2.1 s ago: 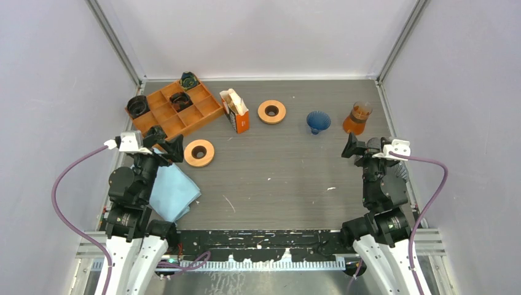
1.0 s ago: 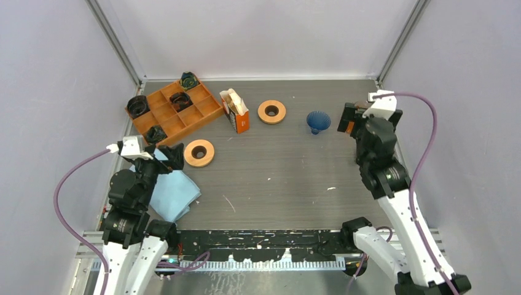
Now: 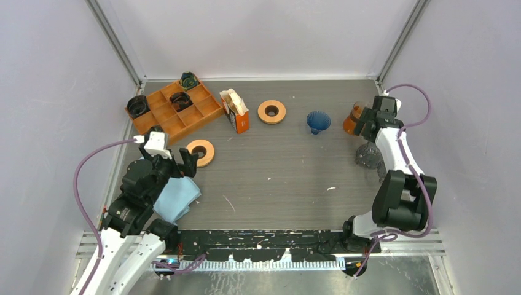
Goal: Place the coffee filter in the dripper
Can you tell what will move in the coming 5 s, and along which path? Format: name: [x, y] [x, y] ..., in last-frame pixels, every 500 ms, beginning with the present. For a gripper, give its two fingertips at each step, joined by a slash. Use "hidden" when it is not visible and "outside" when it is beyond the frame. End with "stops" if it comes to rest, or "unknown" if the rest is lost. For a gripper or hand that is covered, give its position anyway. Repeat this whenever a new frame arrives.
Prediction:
glass pitcher with handle: [368, 156] [368, 156] [368, 156] [351, 154] [325, 151] [299, 150] [276, 151] [267, 153] stops
robot's right gripper: [360, 134]/[380, 142] [360, 139]/[370, 144] [364, 144]/[366, 145] [346, 143]/[348, 143] [318, 143]/[320, 143] [289, 150]/[290, 148] [269, 154]/[269, 152] [264, 159]/[264, 157] [265, 160]/[264, 154] [270, 154]/[269, 148] [269, 147]/[269, 139]

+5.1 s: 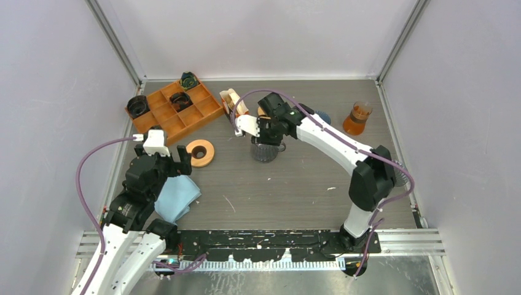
wooden ring holder: [272, 112] [272, 112] [272, 112] [272, 112] [271, 112] [272, 112] [273, 110] [274, 112] [269, 126] [264, 136] [263, 139]
robot's right gripper: [267, 142]/[267, 134] [264, 125]/[272, 112] [272, 111]/[288, 101] [276, 107]/[291, 103] [274, 111]/[286, 108] [274, 111]/[284, 109] [276, 106]/[286, 104] [279, 110]/[289, 108] [272, 129]/[282, 126] [268, 136]/[278, 133] [267, 135]/[277, 132]

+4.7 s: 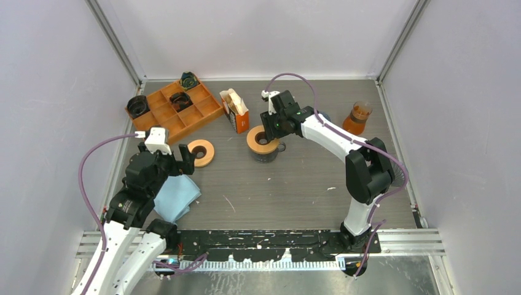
robot's right gripper: [267, 137]/[276, 133] [267, 136]/[277, 133] [267, 137]/[277, 133] [268, 136]/[280, 131] [273, 128]/[293, 121] [307, 129]/[333, 128] [347, 135]/[371, 145] [365, 148]/[385, 161] [375, 157]/[387, 167] [379, 163]/[384, 168] [385, 164]/[385, 164]

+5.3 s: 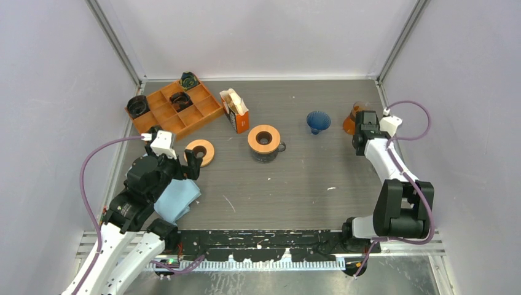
ribbed glass dripper: hidden hidden [343, 119] hidden hidden [266, 129] [265, 129] hidden [263, 129] stops
robot's left gripper: [176, 153]/[202, 157] [174, 153]/[200, 157] [169, 154]/[196, 157] [173, 153]/[199, 155] [171, 156]/[197, 155] [175, 157]/[200, 155] [178, 158]/[203, 157] [187, 154]/[210, 152] [202, 147]/[222, 142] [219, 134]/[237, 127] [237, 131]/[250, 125]
robot's right gripper: [378, 156]/[379, 156] [356, 124]/[357, 124] [319, 120]/[320, 120] [280, 129]/[281, 128] [261, 134]/[262, 134] [257, 135]/[258, 134] [256, 139]/[258, 134] [252, 141]/[260, 127] [260, 127]/[273, 117] [277, 116]/[288, 112] [273, 120]/[281, 118]

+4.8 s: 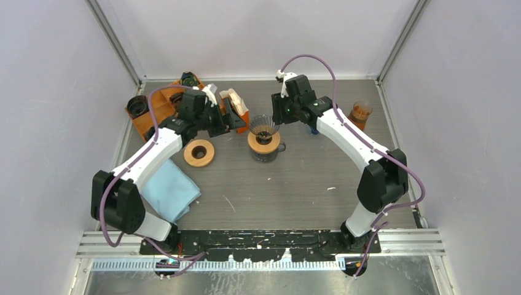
robot's left gripper: [230, 130]/[246, 124] [243, 132]/[251, 129] [249, 131]/[252, 130] [252, 131]/[254, 131] [252, 131]/[255, 131] [252, 132]/[255, 132] stops
robot's right gripper: [274, 119]/[284, 117] [273, 121]/[277, 120] [273, 122]/[275, 121] [276, 124]/[278, 123] [276, 124]/[278, 124] [275, 125]/[277, 124] stops

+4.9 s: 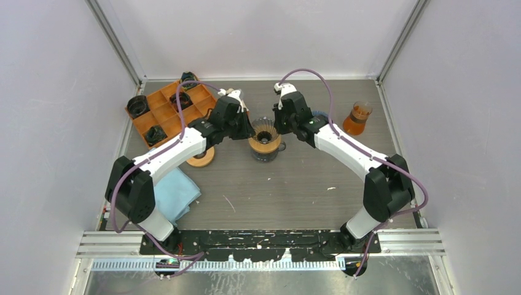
orange coffee filter box: [235, 111] [235, 111] [235, 111] [235, 111] [235, 111] [235, 111] [235, 111] [235, 111] [235, 112] [230, 116] [226, 121]
robot's left gripper: [252, 135]/[254, 135] [251, 136]/[254, 136] [251, 135]/[253, 135] [247, 139]/[253, 138] [241, 139]/[252, 138] [235, 135]/[250, 133] [222, 127]/[240, 123] [221, 118]/[238, 113] [228, 111]/[236, 109] [227, 115]/[227, 115] [214, 118]/[215, 118]
robot's right gripper: [275, 128]/[278, 128] [275, 130]/[277, 129] [276, 128]/[278, 128] [274, 135]/[279, 134] [274, 136]/[281, 134] [272, 131]/[282, 128] [272, 127]/[292, 120] [287, 136]/[310, 128] [296, 141]/[320, 133] stops

